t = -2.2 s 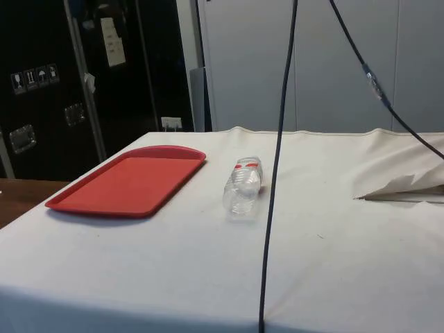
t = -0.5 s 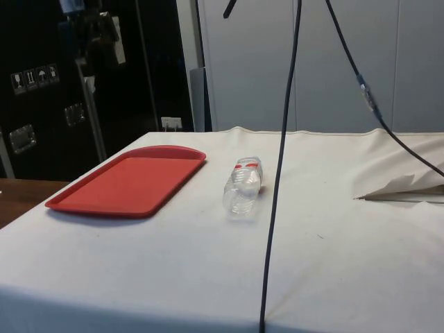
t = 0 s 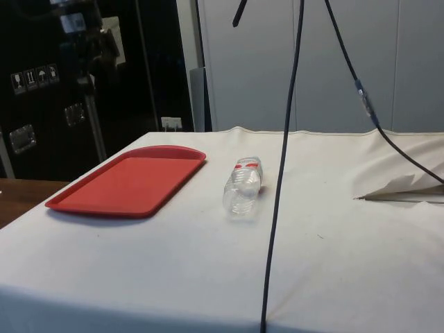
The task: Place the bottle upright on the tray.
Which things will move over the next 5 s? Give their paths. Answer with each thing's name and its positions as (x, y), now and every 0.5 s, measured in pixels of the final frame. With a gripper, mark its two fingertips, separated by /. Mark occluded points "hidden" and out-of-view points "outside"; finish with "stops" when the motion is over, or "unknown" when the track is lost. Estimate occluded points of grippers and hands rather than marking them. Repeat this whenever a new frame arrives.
black two-finger gripper: (87, 94)/(113, 84) (87, 88)/(114, 77) (89, 73)/(115, 61) (92, 51)/(118, 39) (96, 48)/(123, 36) (100, 63)/(126, 50) (104, 77)/(130, 63) (107, 93)/(132, 78) (109, 104)/(134, 89) (112, 112)/(137, 96) (124, 102)/(147, 87)

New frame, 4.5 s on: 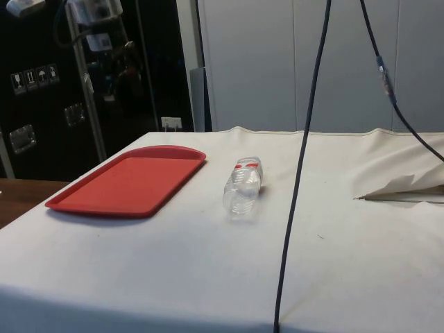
black two-finger gripper: (112, 112)/(137, 96) (124, 102)/(147, 87) (136, 93)/(158, 78) (152, 85)/(173, 71) (171, 80)/(191, 66) (193, 91)/(211, 76) (212, 107)/(228, 91) (219, 124)/(234, 107) (218, 138)/(235, 121) (218, 148)/(238, 130) (220, 152)/(242, 134)

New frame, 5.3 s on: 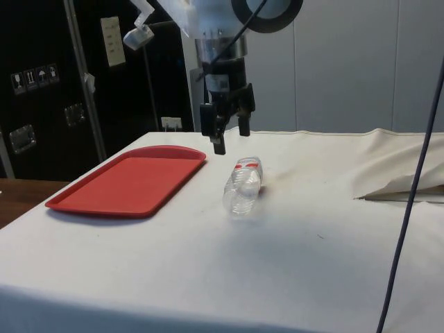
black two-finger gripper: (220, 153)/(245, 135) (221, 152)/(248, 135) (222, 153)/(252, 135) (224, 154)/(256, 138) (226, 156)/(260, 140) stops

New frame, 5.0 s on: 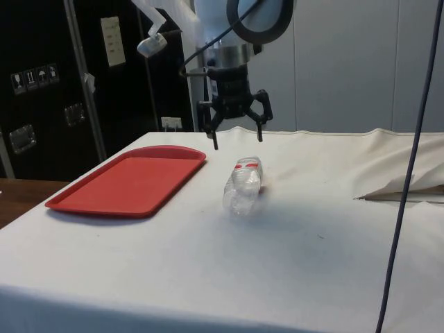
black two-finger gripper: (216, 148)/(260, 141) (216, 148)/(261, 142) (217, 150)/(262, 145) (217, 152)/(261, 148) (217, 155)/(261, 153) (217, 158)/(260, 157) (217, 160)/(261, 160) (219, 161)/(262, 160) (217, 164)/(262, 164) (219, 168)/(263, 167) (217, 168)/(261, 166)

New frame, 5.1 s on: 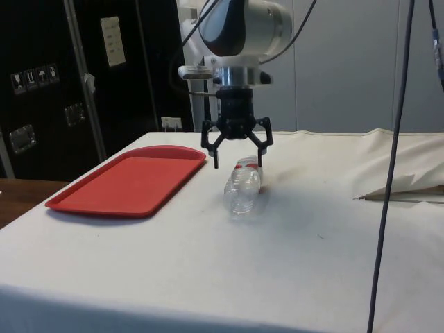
black two-finger gripper: (216, 168)/(260, 166) (216, 166)/(259, 164) (222, 169)/(265, 167) (226, 172)/(268, 171) (227, 176)/(269, 175) (227, 177)/(269, 176) (227, 180)/(269, 179) (227, 183)/(268, 183) (231, 184)/(265, 184) (234, 185)/(261, 184) (237, 179)/(257, 179)

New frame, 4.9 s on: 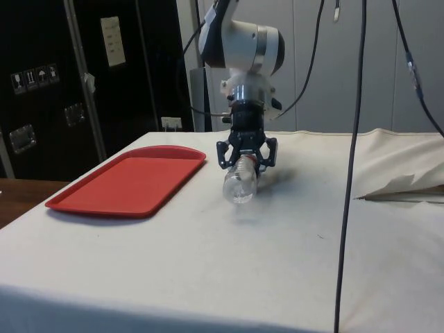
clear plastic bottle with red label: (241, 179) (239, 164) (234, 154) (229, 144) (219, 136) (207, 129) (196, 123) (189, 120) (185, 123) (176, 126) (166, 124)
black two-finger gripper: (237, 182)/(257, 182) (234, 167)/(254, 166) (230, 156)/(250, 155) (225, 144)/(246, 144) (216, 134)/(236, 134) (205, 125)/(225, 125) (194, 117)/(214, 118) (186, 112)/(205, 113) (180, 113)/(200, 114) (172, 116)/(191, 118) (164, 114)/(182, 116)

